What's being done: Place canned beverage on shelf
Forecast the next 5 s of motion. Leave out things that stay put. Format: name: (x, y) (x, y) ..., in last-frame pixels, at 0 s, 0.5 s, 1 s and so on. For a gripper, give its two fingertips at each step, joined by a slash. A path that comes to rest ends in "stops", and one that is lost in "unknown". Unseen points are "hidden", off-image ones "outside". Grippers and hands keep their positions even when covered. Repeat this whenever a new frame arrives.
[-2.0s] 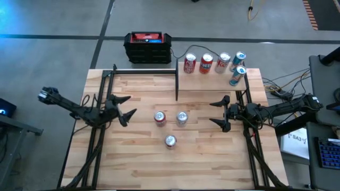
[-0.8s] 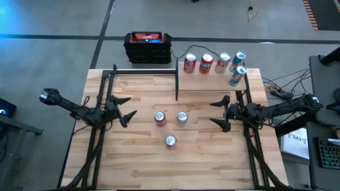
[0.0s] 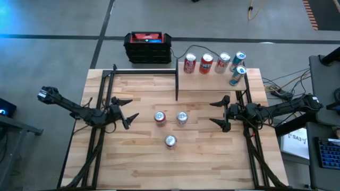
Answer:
robot's right gripper: (210, 118)/(210, 105) (210, 118)/(210, 105) (210, 118)/(210, 105) (210, 119)/(208, 107) (199, 115)/(204, 105) (189, 111)/(198, 104) (189, 114)/(201, 109) (180, 118)/(192, 115) (177, 119)/(189, 116) stops

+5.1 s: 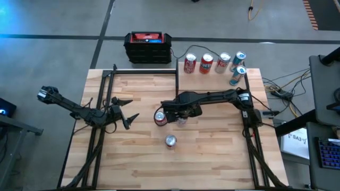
silver Diet Coke can: (182, 119) (183, 119) (183, 121) (186, 119) (190, 116) (197, 104) (202, 95) (205, 89) (207, 85) (210, 81) (211, 78)
robot's right gripper: (176, 119)/(187, 116) (178, 119)/(187, 117) (179, 121)/(188, 119) (181, 120)/(190, 119) (184, 116)/(194, 115) (192, 106)/(202, 106) (196, 95)/(206, 96) (199, 89)/(209, 90) (203, 83)/(213, 84) (205, 81)/(214, 80) (206, 80)/(215, 79)

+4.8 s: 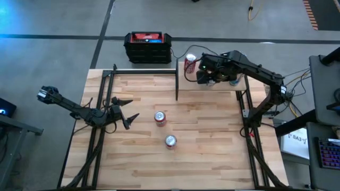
robot's right gripper: (206, 80)/(216, 79) (206, 79)/(215, 78) (206, 77)/(216, 77) (205, 77)/(216, 76) (206, 76)/(217, 76) (206, 75)/(218, 75) (205, 77)/(217, 77) (207, 79)/(219, 79) (209, 77)/(220, 78) stops

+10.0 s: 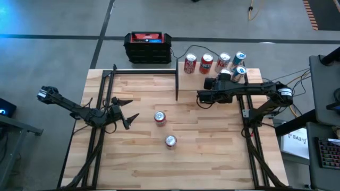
robot's right gripper: (216, 79)/(228, 81) (216, 78)/(227, 80) (215, 78)/(227, 80) (215, 83)/(227, 86) (216, 87)/(227, 89) (218, 84)/(229, 86) (217, 89)/(228, 91) (197, 106)/(208, 107) (180, 118)/(191, 117) (172, 118)/(183, 117) (159, 118)/(169, 114)

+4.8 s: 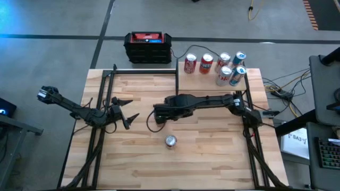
red soda can: (160, 119) (160, 119) (160, 119) (160, 119) (160, 119) (162, 119) (169, 118) (176, 115) (181, 111) (187, 111) (193, 111)
robot's right gripper: (166, 117)/(177, 115) (156, 121)/(164, 115) (155, 119)/(164, 113) (153, 120)/(164, 113) (153, 119)/(163, 112) (155, 117)/(163, 112) (163, 117)/(171, 113) (169, 115)/(178, 112) (175, 109)/(184, 106) (182, 106)/(191, 105) (190, 107)/(200, 107)

